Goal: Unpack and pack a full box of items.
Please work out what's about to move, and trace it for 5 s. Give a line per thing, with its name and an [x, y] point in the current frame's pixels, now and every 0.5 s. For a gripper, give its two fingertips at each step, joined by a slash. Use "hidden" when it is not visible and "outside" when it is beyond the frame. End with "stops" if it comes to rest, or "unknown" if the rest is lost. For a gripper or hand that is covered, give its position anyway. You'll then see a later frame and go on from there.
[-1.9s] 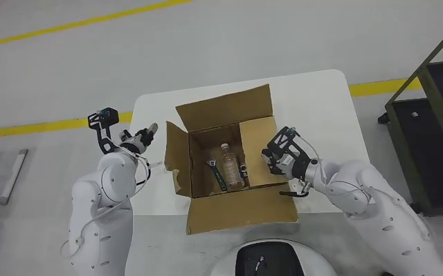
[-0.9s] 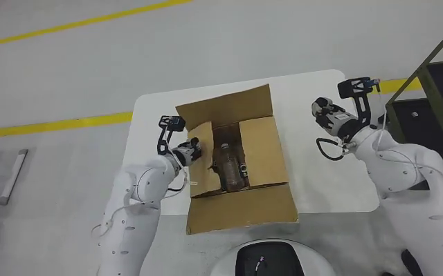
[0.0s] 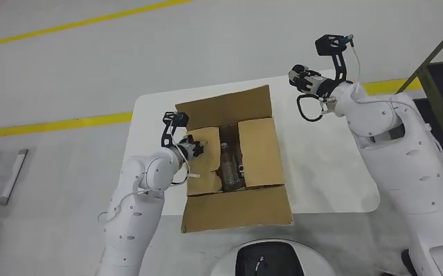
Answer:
robot's left gripper: [191, 141]/[208, 143] [170, 137]/[207, 135] [155, 137]/[192, 130] [147, 138]/[183, 129] [147, 138]/[183, 129] [133, 150]/[173, 152] [131, 156]/[171, 159] [127, 174]/[166, 195] [154, 190]/[185, 223] [157, 177]/[190, 210] [161, 150]/[197, 178]
robot's right gripper: [289, 73]/[290, 73] [267, 76]/[268, 76] [256, 94]/[257, 94] [255, 130]/[255, 129] [252, 137]/[253, 137] [253, 136]/[253, 136] [253, 137]/[254, 137] [252, 138]/[252, 138] [252, 139]/[252, 138] [250, 139]/[251, 139] [271, 104]/[271, 103]

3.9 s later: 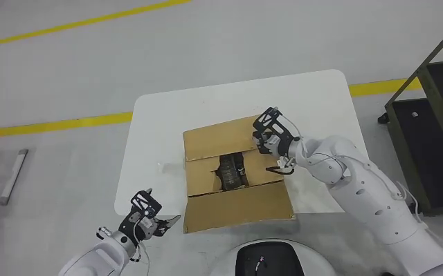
robot's left gripper: [147, 190]/[181, 219] [159, 183]/[190, 218] [160, 154]/[197, 182] [160, 150]/[196, 173] [157, 150]/[194, 173] [153, 151]/[190, 172] [143, 150]/[182, 169] [129, 161]/[169, 177] [141, 167]/[175, 185] [152, 156]/[185, 173] [137, 152]/[175, 160]
robot's right gripper: [253, 138]/[253, 138] [251, 141]/[251, 140] [264, 110]/[264, 110] [262, 119]/[263, 119] [251, 133]/[251, 133] [245, 134]/[245, 134] [248, 138]/[248, 137] stops

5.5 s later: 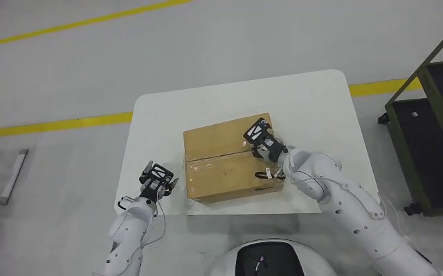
clear tape strip: [171, 167] hidden [177, 166] [173, 164] [170, 158] [178, 158] [186, 158] [190, 159] [189, 160] stops
robot's left gripper: [147, 161]/[179, 181] [162, 153]/[192, 172] [171, 155]/[181, 160] [168, 157]/[168, 157] [171, 153]/[171, 153] [183, 140]/[204, 156] [187, 137]/[222, 170] [200, 127]/[234, 167] [156, 128]/[199, 158] [132, 155]/[175, 176] [152, 168]/[186, 197]
robot's right gripper: [249, 138]/[250, 138] [250, 137]/[250, 136] [250, 137]/[251, 137] [251, 138]/[251, 138] [250, 140]/[250, 140] [249, 141]/[249, 141] [252, 140]/[252, 140] [255, 133]/[256, 132] [256, 145]/[284, 113] [257, 151]/[282, 111] [257, 151]/[282, 111]

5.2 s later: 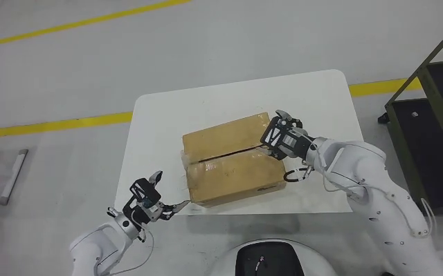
clear tape strip: [186, 161] [186, 161] [184, 161] [181, 161] [171, 165] [165, 169] [161, 172] [157, 173] [163, 172] [171, 171] [183, 168]
robot's left gripper: [158, 170]/[190, 204] [177, 167]/[204, 199] [187, 170]/[202, 188] [194, 175]/[194, 175] [174, 178]/[175, 178] [144, 185]/[144, 185] [134, 173]/[134, 174] [124, 174]/[125, 174] [135, 173]/[135, 173] [158, 173]/[158, 173] [192, 166]/[192, 166]
robot's right gripper: [257, 151]/[282, 111] [257, 151]/[282, 111] [257, 151]/[282, 111] [256, 152]/[282, 111] [241, 146]/[269, 113] [240, 137]/[245, 132] [243, 138]/[243, 138] [243, 140]/[243, 139] [243, 139]/[244, 139] [246, 138]/[246, 137] [253, 134]/[254, 134]

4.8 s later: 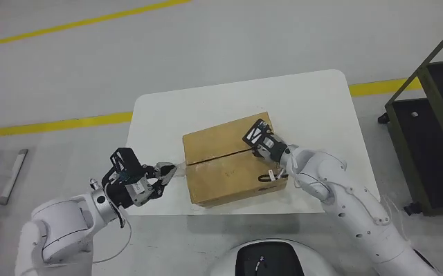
clear tape strip: [176, 170] [192, 165] [196, 156] [197, 157] [197, 157] [197, 157] [198, 157] [201, 158] [207, 162] [211, 164] [214, 166]
robot's left gripper: [177, 167]/[177, 168] [201, 160]/[201, 160] [199, 131]/[223, 169] [163, 127]/[197, 164] [136, 145]/[175, 170] [136, 145]/[175, 170] [136, 145]/[175, 170] [136, 145]/[175, 170] [142, 147]/[180, 172] [144, 147]/[183, 172] [155, 147]/[191, 174]
robot's right gripper: [248, 136]/[248, 136] [255, 139]/[256, 139] [251, 141]/[265, 126] [263, 150]/[289, 113] [236, 166]/[246, 121] [235, 165]/[246, 120] [218, 155]/[222, 125] [210, 139]/[210, 138] [226, 139]/[226, 138] [233, 141]/[233, 141] [239, 143]/[239, 143]

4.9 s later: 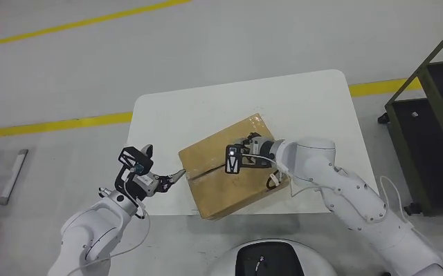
clear tape strip: [214, 166] [215, 165] [217, 164] [219, 164] [220, 163] stops
robot's left gripper: [148, 146]/[186, 173] [187, 159]/[192, 164] [196, 165]/[196, 165] [198, 165]/[198, 165] [199, 165]/[199, 165] [201, 166]/[201, 166] [205, 171]/[205, 171] [206, 171]/[206, 171] [208, 172]/[208, 172] [190, 153]/[210, 175] [164, 144]/[201, 174]
robot's right gripper: [238, 143]/[238, 143] [241, 144]/[241, 144] [243, 147]/[243, 147] [243, 143]/[244, 142] [245, 141]/[245, 141] [251, 144]/[251, 143] [251, 144]/[251, 144] [250, 148]/[253, 134] [271, 148]/[292, 102] [271, 138]/[296, 99] [262, 146]/[281, 113]

